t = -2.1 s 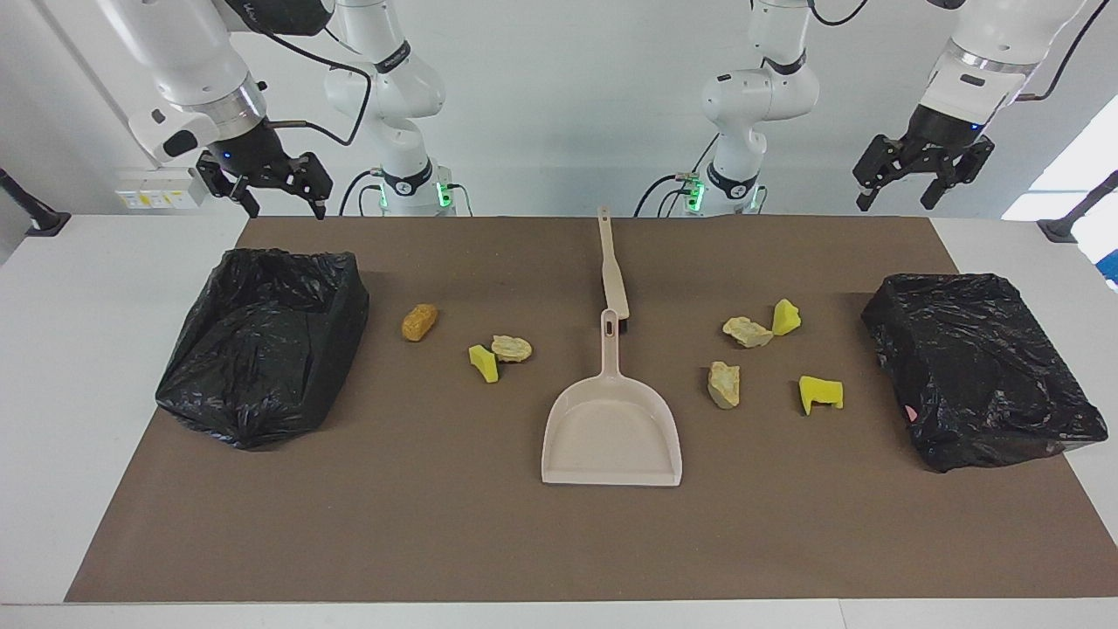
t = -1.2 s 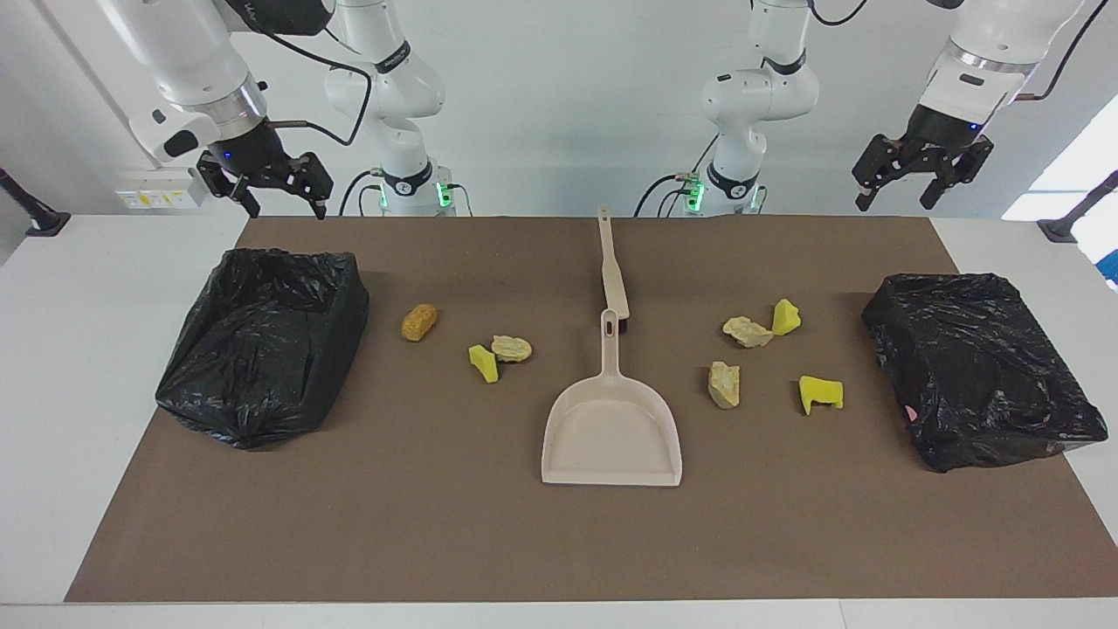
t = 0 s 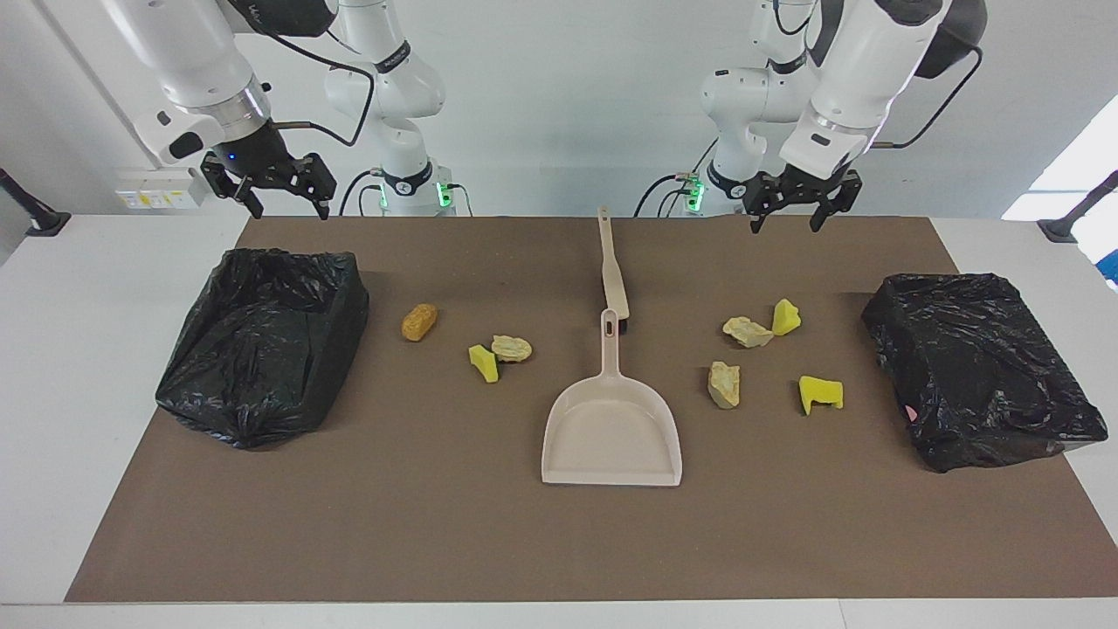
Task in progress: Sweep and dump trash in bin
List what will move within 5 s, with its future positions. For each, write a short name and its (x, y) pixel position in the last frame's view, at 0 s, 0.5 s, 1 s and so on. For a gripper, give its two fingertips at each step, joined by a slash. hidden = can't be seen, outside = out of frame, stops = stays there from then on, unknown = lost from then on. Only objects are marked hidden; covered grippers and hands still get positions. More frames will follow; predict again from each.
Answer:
beige hand brush: (613, 276) (613, 276) (613, 276) (613, 276) (613, 276) (615, 276) (650, 274) (769, 268) (837, 292) (847, 322) (833, 342)
robot's left gripper: (730, 235)/(784, 234) (659, 227)/(708, 225) (600, 237)/(644, 236) (583, 243)/(623, 243) (591, 245)/(622, 244) (606, 244)/(617, 243) (643, 237)/(656, 237) (760, 225)/(773, 223) (825, 245)/(839, 244) (832, 284)/(846, 282) (818, 302)/(830, 301)
robot's right gripper: (262, 214)/(323, 216) (262, 214)/(323, 216) (267, 219)/(328, 220) (299, 258)/(361, 256) (335, 306)/(397, 303) (368, 315)/(429, 314) (438, 324)/(496, 319) (510, 333)/(564, 325) (560, 340)/(613, 336) (581, 350)/(629, 350) (587, 347)/(628, 347)

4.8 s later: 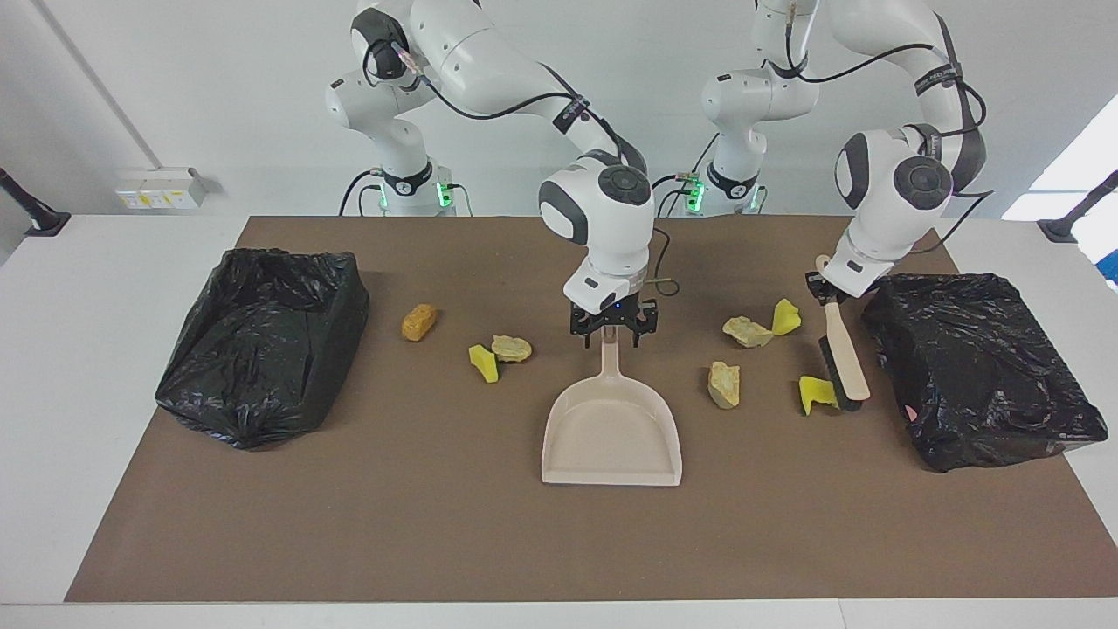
beige dustpan: (611, 419) (612, 419) (626, 417) (596, 411) (572, 385) (565, 365) (555, 344) (557, 338) stops
beige hand brush: (840, 344) (820, 339) (835, 323) (875, 316) (839, 318) (806, 318) (815, 313) (826, 316) (822, 317) (717, 316) (676, 315)
tan ridged food piece: (748, 330) (748, 330) (748, 330) (748, 330) (747, 330) (741, 333) (739, 334) (741, 335) (742, 335) (679, 344) (637, 344)
yellow sponge wedge: (786, 316) (786, 316) (802, 323) (802, 323) (800, 323) (771, 323) (771, 324) (776, 325) (776, 325) (693, 326) (648, 325)
notched yellow sponge piece: (819, 393) (803, 386) stops
robot's left gripper: (823, 302)/(836, 301) (784, 295)/(797, 294) (810, 279)/(824, 276) (837, 282)/(849, 278) (806, 284)/(816, 279) (760, 278)/(772, 275) (794, 270)/(805, 266) (797, 276)/(808, 274) (750, 277)/(762, 274) (692, 278)/(703, 277) (637, 270)/(648, 270)
robot's right gripper: (589, 346)/(632, 345) (593, 350)/(617, 350) (599, 345)/(615, 343) (543, 338)/(559, 332) (500, 329)/(513, 317) (490, 320)/(498, 307) (481, 330)/(483, 316) (492, 337)/(492, 324) stops

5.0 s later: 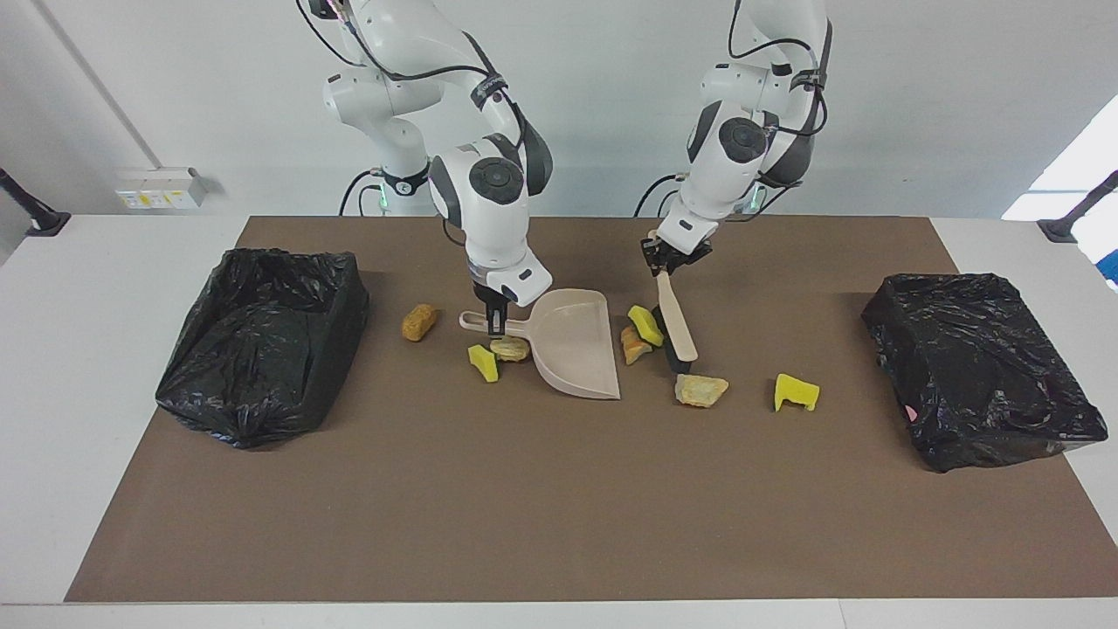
beige hand brush: (673, 314) (660, 309) (697, 307) (824, 335) (838, 356) (793, 376) (739, 371) (699, 358) (668, 338) (657, 324) (697, 289)
tan ridged food piece: (634, 344) (633, 344) (631, 339) (631, 339) (631, 339) (640, 339) (642, 339) (644, 339) (629, 331) (613, 325) (611, 319)
yellow sponge wedge: (645, 325) (631, 330) (615, 341) (615, 341) (615, 341) (622, 339) (623, 338) (621, 335) (603, 330) (587, 328) (583, 323)
pale bread-like chunk: (701, 390) (699, 389) (699, 388) (699, 388) (699, 388) (699, 388) (666, 381) (633, 371) (603, 368) (582, 369) (579, 366)
notched yellow sponge piece: (797, 391) (797, 391) (797, 391) (797, 391) (794, 392) (759, 397) (708, 389) (671, 376) (635, 360) (613, 353) (611, 347)
robot's left gripper: (633, 269)/(644, 269) (611, 260)/(622, 261) (672, 259)/(684, 259) (801, 290)/(814, 288) (822, 334)/(836, 332) (780, 337)/(793, 336) (710, 326)/(723, 326) (661, 301)/(673, 302) (642, 281)/(654, 282) (642, 282)/(654, 281) (681, 245)/(694, 244)
robot's right gripper: (497, 338)/(497, 325) (497, 338)/(497, 325) (497, 338)/(497, 325) (497, 338)/(497, 325) (497, 338)/(497, 325) (506, 334)/(507, 321) (512, 333)/(513, 320) (520, 335)/(521, 322) (520, 342)/(521, 329) (506, 352)/(506, 339) (499, 348)/(500, 334)

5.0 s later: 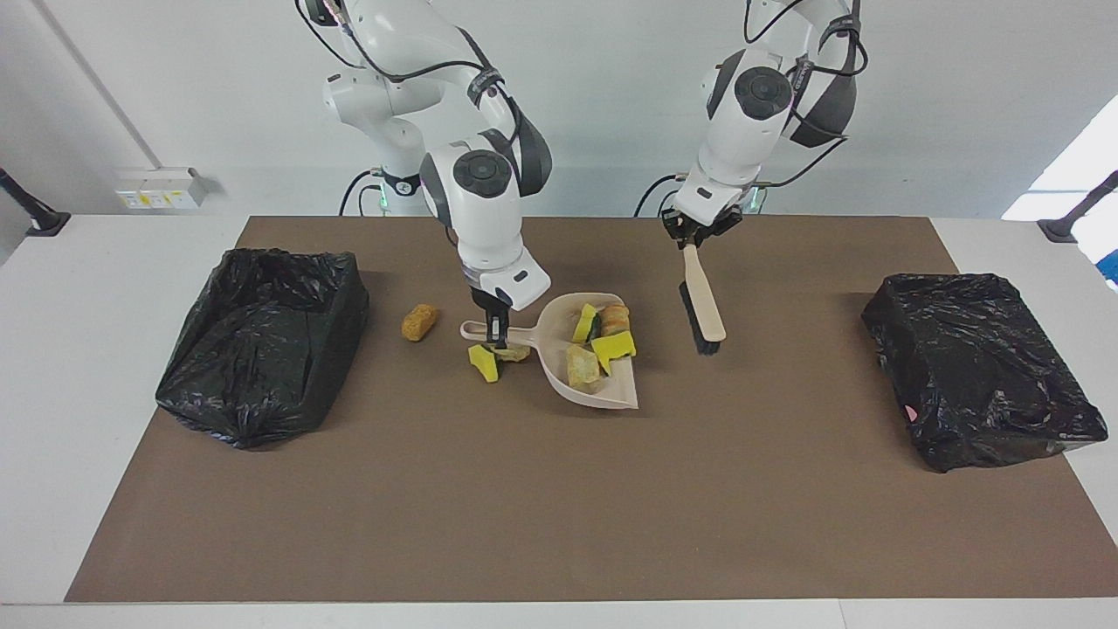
beige dustpan: (575, 346) (539, 339) (477, 329) (413, 310) (321, 287) (272, 279) (230, 278) (201, 264) (197, 260) (205, 259) (265, 283)
beige hand brush: (699, 290) (669, 267) (644, 269) (628, 271) stops
tan ridged food piece: (613, 320) (582, 313) (531, 304) (474, 284) (384, 265) (335, 258) (319, 277) (312, 298) (309, 301) (309, 301) hidden
yellow sponge wedge: (585, 323) (553, 314) (498, 302) (438, 282) (347, 261) (297, 253) (263, 258) (270, 272) (275, 282) (274, 285) hidden
pale bread-like chunk: (582, 367) (542, 360) (476, 350) (411, 334) (319, 310) (270, 300) (244, 305) (254, 312) (295, 336) (307, 344) hidden
notched yellow sponge piece: (613, 348) (577, 342) (520, 335) (457, 317) (366, 294) (317, 287) (293, 299) (283, 322) (263, 335) stops
robot's left gripper: (681, 248)/(693, 247) (655, 226)/(667, 225) (625, 232)/(636, 232) (612, 236)/(623, 235) (611, 236)/(622, 236) (612, 238)/(622, 237) (603, 243)/(639, 241) (644, 267)/(686, 260) (710, 284)/(753, 277) (764, 270)/(812, 263) (801, 230)/(857, 223)
robot's right gripper: (502, 348)/(502, 335) (456, 337)/(459, 322) (388, 313)/(394, 298) (320, 290)/(327, 274) (220, 269)/(228, 254) (152, 251)/(161, 235) (102, 237)/(112, 222) (104, 217)/(113, 203) (102, 217)/(110, 202) (98, 207)/(109, 194) (167, 229)/(182, 217)

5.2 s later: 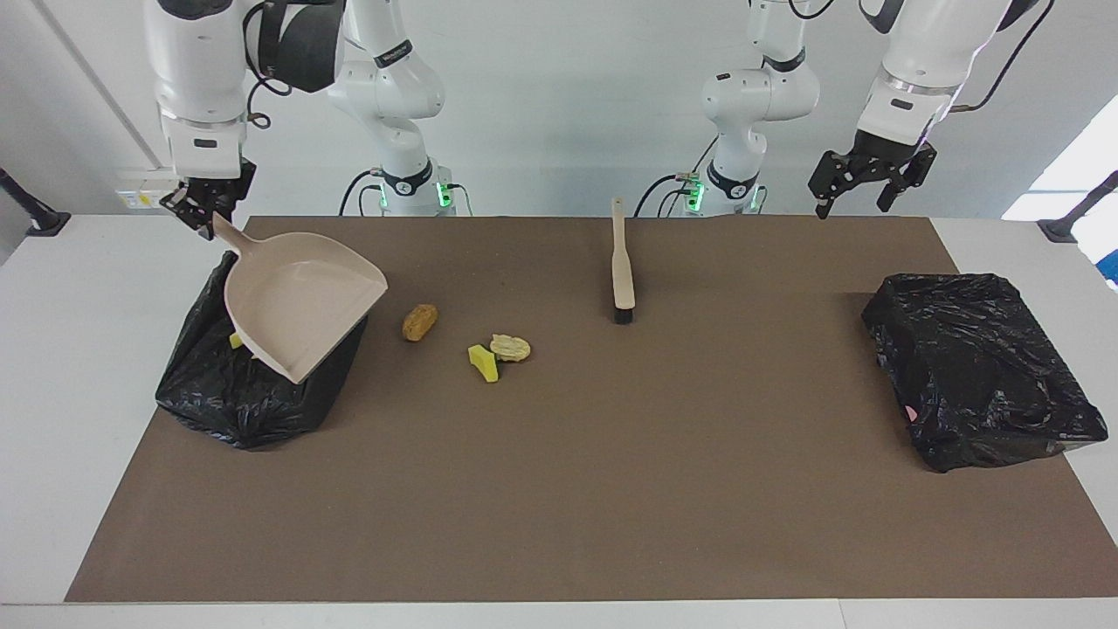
beige dustpan: (297, 297) (383, 328) (448, 354) (547, 396) (609, 416) (627, 418) stops
robot's left gripper: (827, 214)/(884, 207) (854, 220)/(912, 213) (858, 240)/(917, 233) (853, 233)/(912, 230) (854, 239)/(915, 238) (852, 239)/(913, 238) (852, 240)/(913, 239) (851, 240)/(912, 239) (832, 268)/(893, 269) (750, 304)/(809, 311) (641, 350)/(695, 357)
robot's right gripper: (211, 237)/(227, 226) (323, 262)/(340, 254) (430, 294)/(447, 289) (520, 317)/(537, 315) (598, 343)/(614, 343) (618, 343)/(634, 343) (614, 348)/(636, 348) (595, 335)/(645, 335) (570, 281)/(618, 283) (568, 231)/(612, 231) (575, 211)/(617, 210)

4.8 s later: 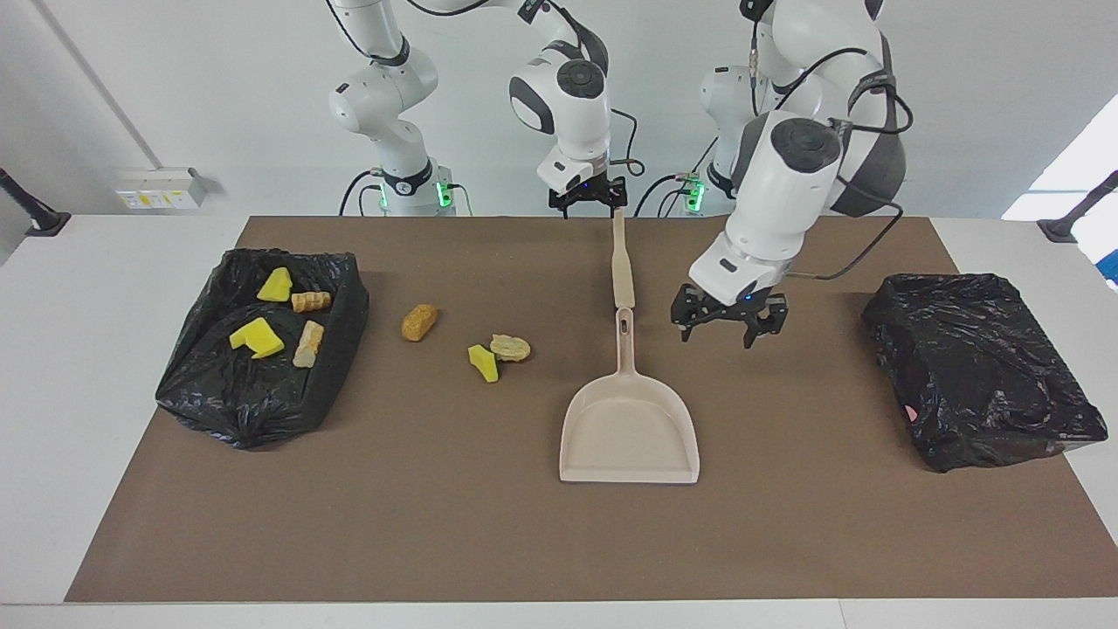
beige dustpan: (627, 419) (627, 419) (627, 419) (626, 420) (637, 422) (698, 420) (724, 391) (687, 354) (645, 344) (626, 339) (622, 337)
beige hand brush: (622, 271) (622, 271) (622, 271) hidden hidden (592, 260) (550, 252) (466, 263) (407, 280) (387, 291) (386, 294)
robot's left gripper: (691, 336)/(748, 342) (618, 348)/(669, 355) (599, 342)/(646, 348) (614, 342)/(635, 345) (641, 348)/(657, 351) (708, 347)/(726, 353) (786, 317)/(802, 328) (770, 300)/(780, 314) (715, 310)/(722, 324) (697, 308)/(702, 321) (694, 307)/(699, 320)
robot's right gripper: (568, 218)/(611, 217) (584, 214)/(626, 211) (596, 230)/(630, 227) (604, 235)/(626, 233) (612, 236)/(622, 235) (600, 227)/(611, 227) (546, 203)/(558, 204) (475, 213)/(487, 217) (418, 230)/(430, 234) (395, 244)/(407, 247) (406, 258)/(418, 260)

